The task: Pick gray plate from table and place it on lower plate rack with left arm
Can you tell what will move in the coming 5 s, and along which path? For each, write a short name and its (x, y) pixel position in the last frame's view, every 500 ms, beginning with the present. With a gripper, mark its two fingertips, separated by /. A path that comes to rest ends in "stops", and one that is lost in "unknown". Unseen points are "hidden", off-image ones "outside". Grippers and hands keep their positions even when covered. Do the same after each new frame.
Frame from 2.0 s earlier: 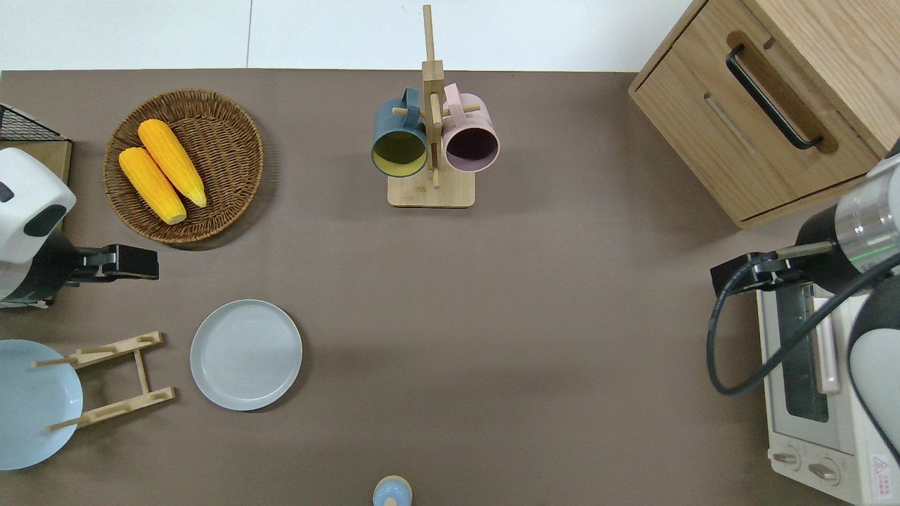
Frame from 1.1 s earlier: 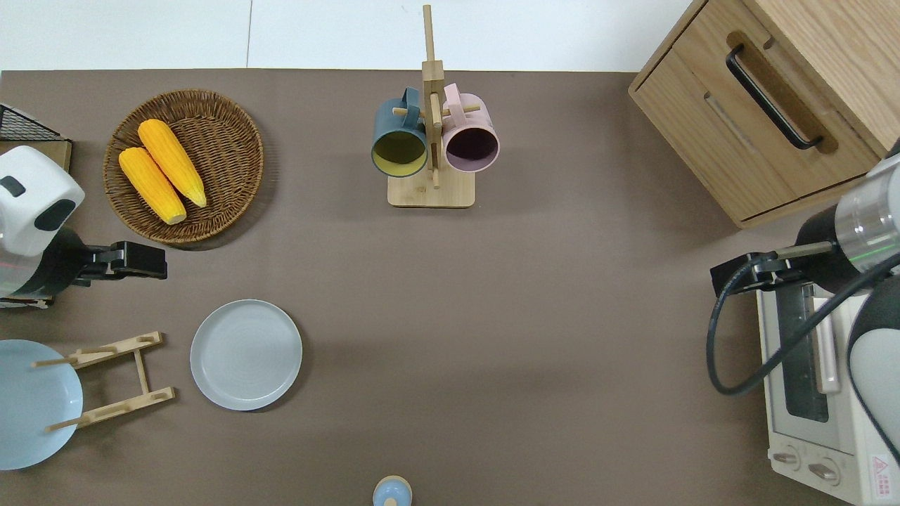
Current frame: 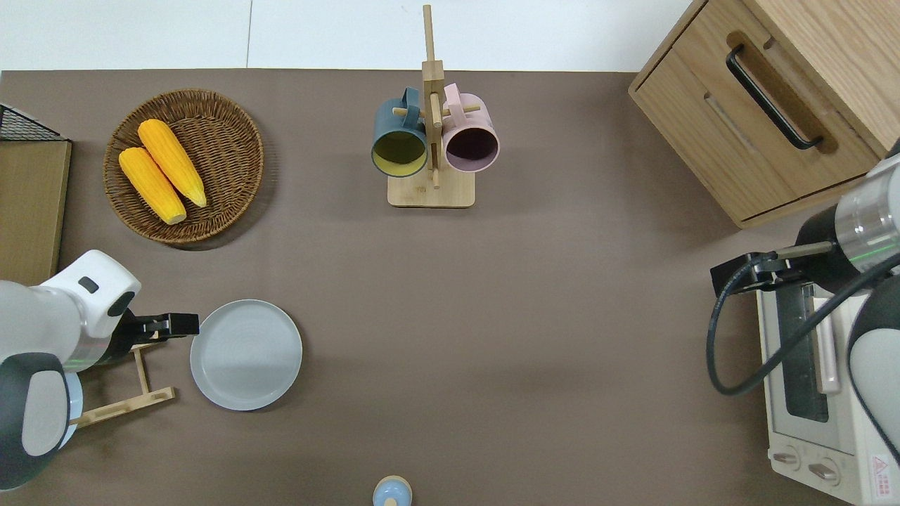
gray plate: (246, 354) (246, 354) (246, 354) (246, 354) (245, 354) (242, 354) (238, 353) (233, 353) (202, 357) (167, 360) (113, 367)
robot's left gripper: (193, 329)/(133, 339) (212, 353)/(158, 364) (211, 362)/(160, 374) (215, 364)/(176, 374) (199, 368)/(195, 369) (198, 367)/(196, 368) (193, 367)/(191, 367) (176, 367)/(174, 368) (137, 370)/(135, 371) (105, 371)/(102, 371) (33, 376)/(29, 377)

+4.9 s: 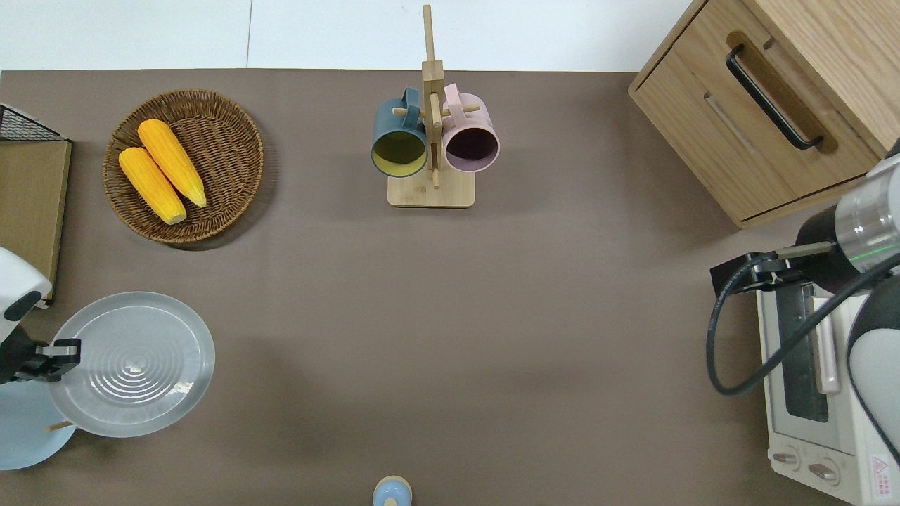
gray plate: (131, 364) (62, 375) (46, 381) (54, 386) (78, 380) (71, 381) (69, 381) (72, 380) (71, 378) stops
robot's left gripper: (53, 375)/(49, 375) outside outside outside (6, 397)/(3, 398) outside outside outside outside outside outside

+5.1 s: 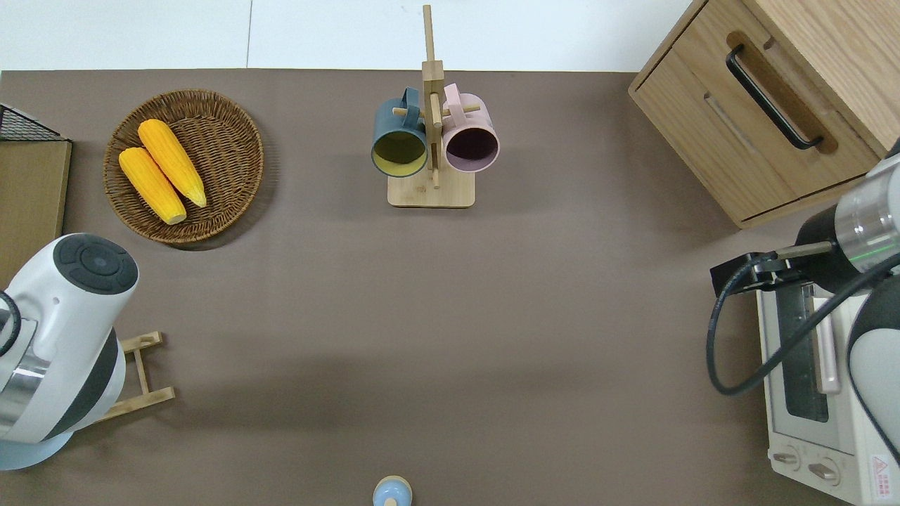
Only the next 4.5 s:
gray plate: (65, 374) (71, 372) (82, 370) (89, 373) (96, 376) stops
robot's left gripper: outside outside (6, 387)/(3, 388) (21, 387)/(18, 388) (40, 387)/(23, 393) (73, 377)/outside (99, 358)/(14, 379) (181, 332)/(103, 350) (178, 305)/(101, 310) (171, 287)/(92, 288)

